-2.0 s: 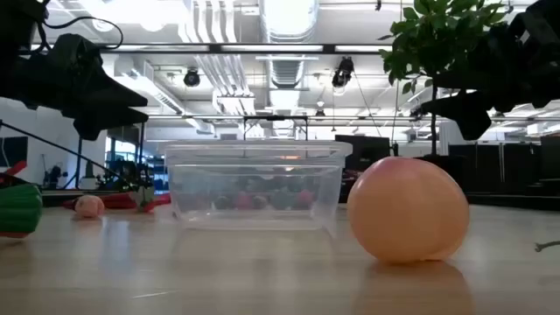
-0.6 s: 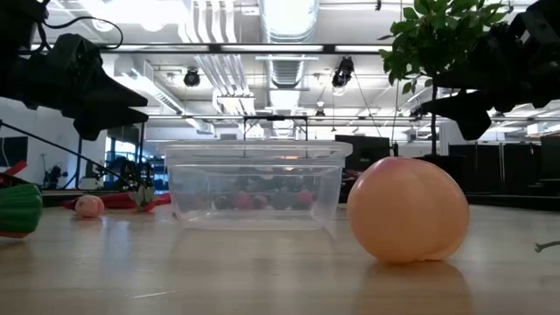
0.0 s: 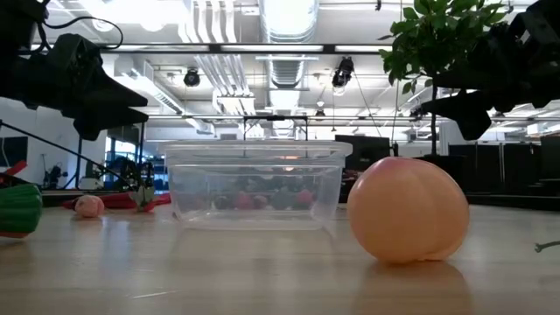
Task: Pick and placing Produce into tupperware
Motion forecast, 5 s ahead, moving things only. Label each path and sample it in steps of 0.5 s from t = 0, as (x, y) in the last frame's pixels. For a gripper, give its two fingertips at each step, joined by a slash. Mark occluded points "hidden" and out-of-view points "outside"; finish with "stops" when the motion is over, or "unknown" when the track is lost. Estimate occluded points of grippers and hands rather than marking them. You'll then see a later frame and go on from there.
robot's right gripper: (432, 84)/(422, 106) (432, 84)/(422, 106) (432, 84)/(422, 106) (432, 84)/(422, 106) (429, 85)/(421, 107) (429, 86)/(420, 106) (419, 47)/(416, 75) (423, 33)/(417, 63) stops

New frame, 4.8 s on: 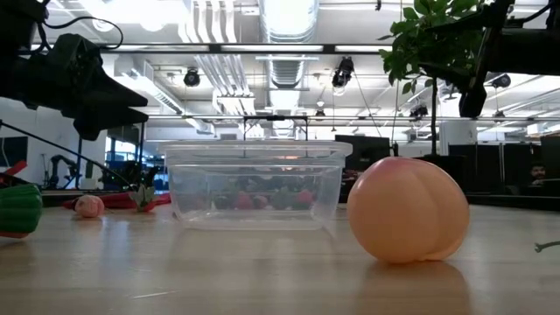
robot's left gripper: (145, 124)/(144, 113) (145, 124)/(144, 113) (145, 124)/(144, 113) (145, 124)/(144, 113) (145, 124)/(144, 113) (145, 124)/(144, 113) (145, 124)/(144, 113) (150, 106)/(150, 91) (148, 35)/(142, 9) (144, 22)/outside (150, 31)/(142, 3)
robot's right gripper: (423, 33)/(417, 64) (423, 35)/(418, 65) (427, 26)/(420, 56) (426, 24)/(418, 56) (424, 26)/(416, 58) (423, 13)/(415, 45) (423, 14)/(416, 45) (422, 27)/(418, 55) (422, 22)/(416, 52) (404, 19)/(404, 50) (450, 83)/(455, 101)

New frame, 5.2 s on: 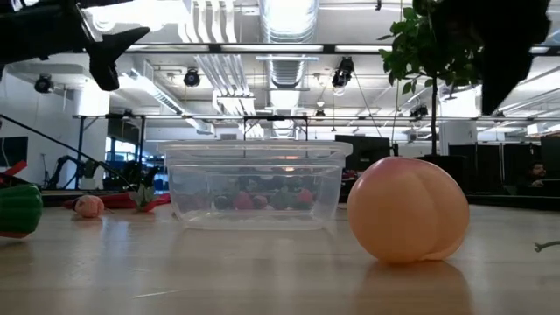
red cherry with stem: (553, 245) (553, 245) (553, 245) (553, 245) (553, 245) hidden hidden hidden (443, 102) (346, 169) (305, 198)
robot's left gripper: (153, 34)/(144, 6) (151, 96)/(142, 72) (143, 126)/(135, 107) (143, 129)/(135, 110) (143, 130)/(135, 112) (142, 138)/(134, 121) (142, 143)/(134, 127) (142, 142)/(134, 126) (146, 133)/(138, 115) (145, 138)/(138, 122) (145, 144)/(137, 128)
robot's right gripper: (489, 100)/(486, 115) outside outside outside outside outside outside outside (400, 73)/(411, 80) (293, 109)/(305, 116) (289, 94)/(320, 115)

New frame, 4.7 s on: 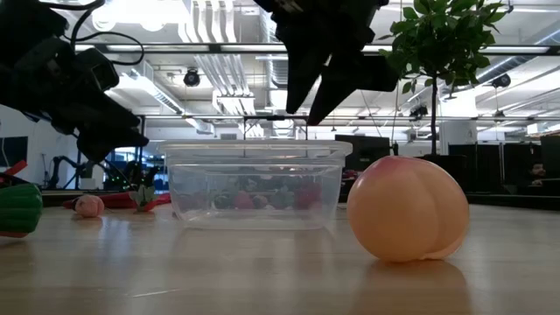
peach: (408, 210) (408, 210) (408, 210) (408, 210) (408, 210) (408, 210) (408, 210) (408, 209) (409, 202) (395, 158) (292, 102)
red cherry with stem: (307, 195) (304, 201) (300, 206) (297, 211) stops
robot's left gripper: (145, 142)/(138, 126) (145, 144)/(138, 128) (144, 147)/(137, 132) (144, 150)/(137, 135) (143, 156)/(136, 143) (143, 156)/(135, 143) (142, 160)/(135, 147) (142, 160)/(135, 147) (142, 160)/(135, 146) (142, 159)/(135, 146) (146, 152)/(139, 137)
robot's right gripper: (291, 110)/(309, 121) (326, 77)/(358, 103) (427, 116)/(441, 148) (485, 137)/(451, 157) (436, 111)/(396, 152) (404, 167)/(384, 182) (403, 201)/(391, 208) (405, 228)/(401, 226) (392, 242)/(400, 239) (370, 137)/(398, 167) (246, 79)/(278, 105)

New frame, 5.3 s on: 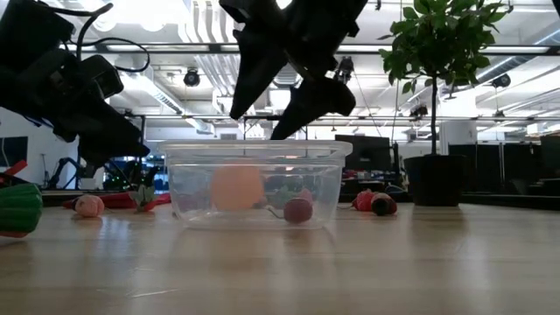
peach: (237, 187) (220, 193) (227, 192) (228, 193) (237, 194) (235, 194) (230, 194) (221, 194) (216, 194) stops
red cherry with stem: (297, 211) (297, 211) (297, 211) (297, 211) (297, 211) (297, 211) (290, 211) (281, 210) stops
clear plastic container: (255, 184) (255, 184) (255, 184) (255, 184) (255, 184) (255, 184) (245, 184) (229, 184) stops
black berry: (381, 207) (381, 207) (381, 207) (381, 207) (383, 207) (390, 207) (356, 158) (294, 115) (265, 188) (259, 202) (259, 202)
robot's right gripper: (234, 116)/(271, 140) (345, 125)/(392, 129) (365, 178)/(414, 180) (357, 194)/(402, 203) (372, 205)/(401, 210) (380, 213)/(399, 217) (347, 181)/(362, 186) (280, 95)/(297, 108) (279, 126)/(304, 138) (379, 137)/(411, 138) (376, 189)/(410, 190)

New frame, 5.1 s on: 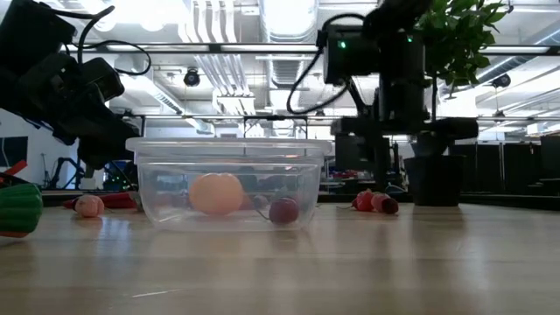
dark purple grape: (389, 207) (389, 207) (395, 207) (388, 197) (323, 204) (258, 212) (254, 212) (260, 212) stops
pink raspberry: (381, 202) (381, 202) (381, 202) (362, 202) (358, 203) stops
robot's left gripper: (146, 155)/(139, 141) (146, 156)/(139, 142) (147, 156)/(141, 142) (147, 156)/(141, 142) (146, 156)/(139, 142) (149, 150)/(147, 129) (142, 160)/(148, 132) (148, 154)/(153, 125) stops
robot's right gripper: (381, 194)/(415, 195) (376, 209)/(407, 210) (384, 213)/(406, 214) (376, 204)/(386, 205) (295, 90)/(306, 99) (251, 119)/(272, 137) (325, 124)/(354, 129) (327, 173)/(354, 175) (334, 206)/(363, 209) (335, 207)/(362, 209) (341, 208)/(357, 209)

